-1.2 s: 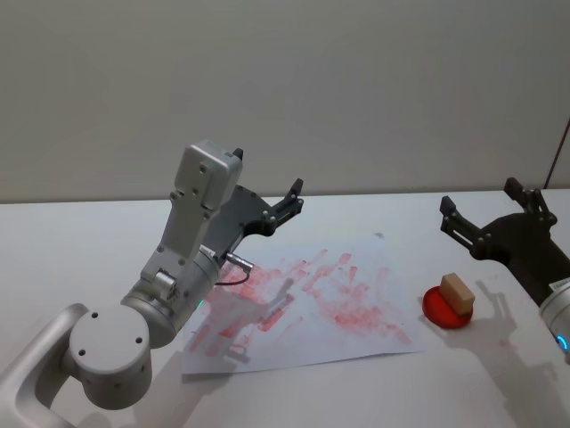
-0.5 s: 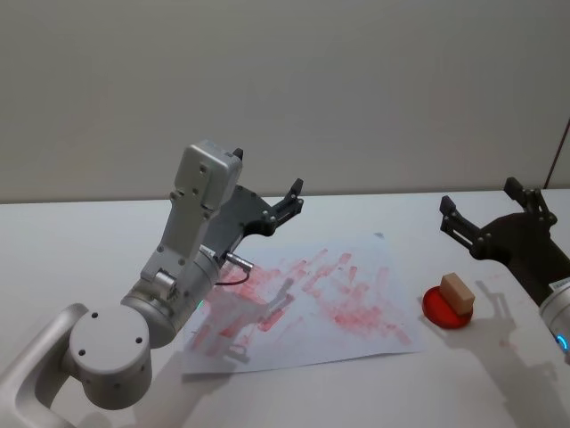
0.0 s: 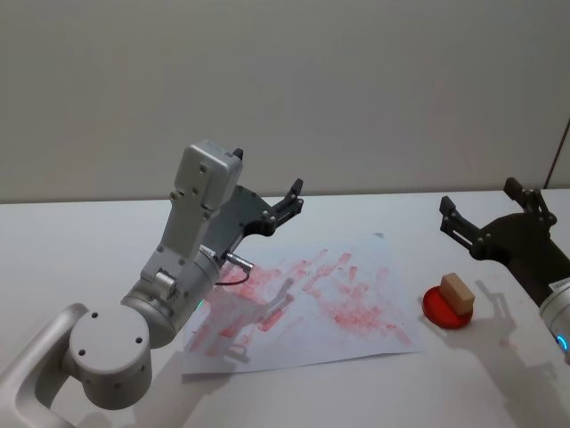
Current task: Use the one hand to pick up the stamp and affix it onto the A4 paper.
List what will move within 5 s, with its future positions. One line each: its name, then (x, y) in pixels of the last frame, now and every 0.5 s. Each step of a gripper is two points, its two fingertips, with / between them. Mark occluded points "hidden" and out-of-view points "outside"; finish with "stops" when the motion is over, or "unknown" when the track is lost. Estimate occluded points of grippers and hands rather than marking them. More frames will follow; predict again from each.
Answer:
wooden block stamp: (457, 294) (457, 294) (457, 294) (457, 294) (457, 294) (457, 294) (457, 294) (456, 286) (433, 254) (396, 247) (367, 259)
robot's right gripper: (444, 205)/(504, 186) (456, 224)/(517, 206) (475, 268)/(536, 253) (467, 296)/(525, 280) (445, 303)/(498, 285) (432, 298)/(479, 280) (437, 292)/(462, 282) (443, 286)/(455, 282) (424, 247)/(436, 241) (373, 232)/(384, 225) (352, 266)/(362, 260)

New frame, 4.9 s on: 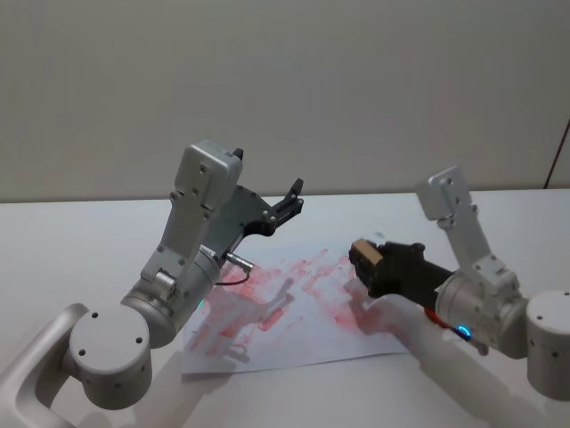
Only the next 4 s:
wooden block stamp: (367, 259) (370, 256) (372, 252) (375, 249) (425, 236) (457, 263) (464, 288) (463, 295) (459, 297)
robot's right gripper: (354, 256)/(364, 249) (349, 291)/(359, 284) (348, 291)/(358, 285) (361, 246)/(371, 240) (416, 224)/(428, 219) (446, 265)/(458, 261) (452, 286)/(463, 281) (450, 290)/(461, 286) (437, 292)/(464, 280)

